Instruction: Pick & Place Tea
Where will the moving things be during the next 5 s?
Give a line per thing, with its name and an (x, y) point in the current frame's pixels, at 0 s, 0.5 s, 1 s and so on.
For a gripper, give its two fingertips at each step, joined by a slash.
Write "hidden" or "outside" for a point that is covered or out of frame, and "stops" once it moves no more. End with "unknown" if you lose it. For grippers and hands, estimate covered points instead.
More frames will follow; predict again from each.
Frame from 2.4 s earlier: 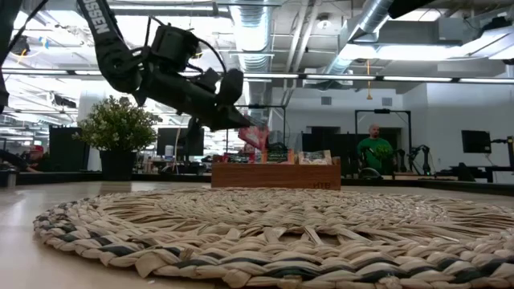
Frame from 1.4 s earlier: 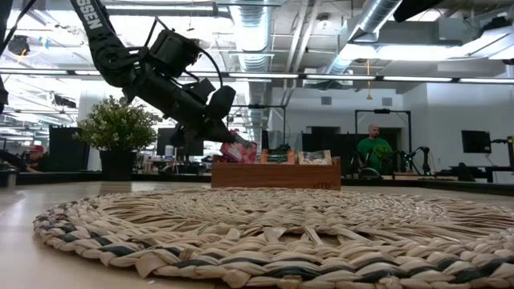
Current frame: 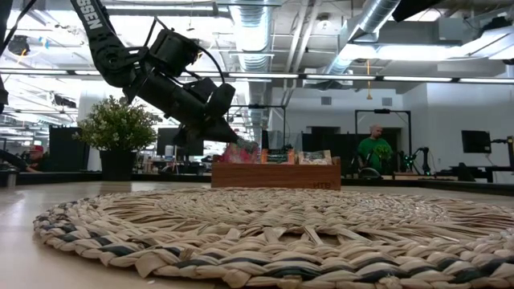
robot's left gripper: (236, 140)/(237, 139) (236, 133)/(242, 130) (247, 133)/(253, 130) (249, 143)/(254, 142) (249, 136)/(252, 139) (243, 141)/(245, 147) (242, 135)/(243, 141) (203, 88)/(206, 86) (159, 42)/(159, 34) (152, 46)/(153, 38) (166, 33)/(166, 23)
robot's right gripper: (394, 20)/(395, 22) (394, 20)/(395, 22) (393, 18)/(394, 21) (392, 18)/(393, 20) (392, 17)/(393, 20) (392, 17)/(393, 19) (392, 17)/(393, 19) (413, 16)/(414, 18) (432, 14)/(433, 18) (426, 2)/(426, 6) (436, 14)/(436, 16)

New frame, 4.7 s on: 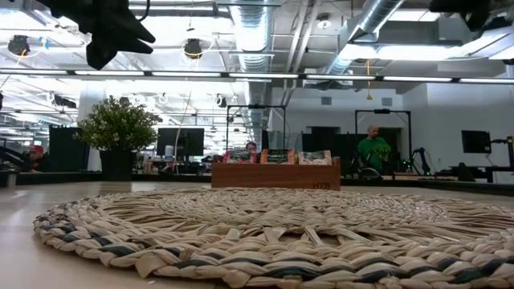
robot's left gripper: (153, 50)/(155, 41) (166, 40)/(164, 30) (145, 35)/(142, 25) (141, 46)/(138, 36) (141, 47)/(138, 37) (140, 43)/(137, 34) (139, 62)/(136, 54) (139, 65)/(138, 58) stops
robot's right gripper: (431, 5)/(430, 8) (442, 21)/(440, 23) (436, 33)/(435, 34) (437, 25)/(436, 26) (420, 56)/(420, 57) (414, 28)/(414, 29) (402, 56)/(401, 58) (400, 65)/(399, 66) stops

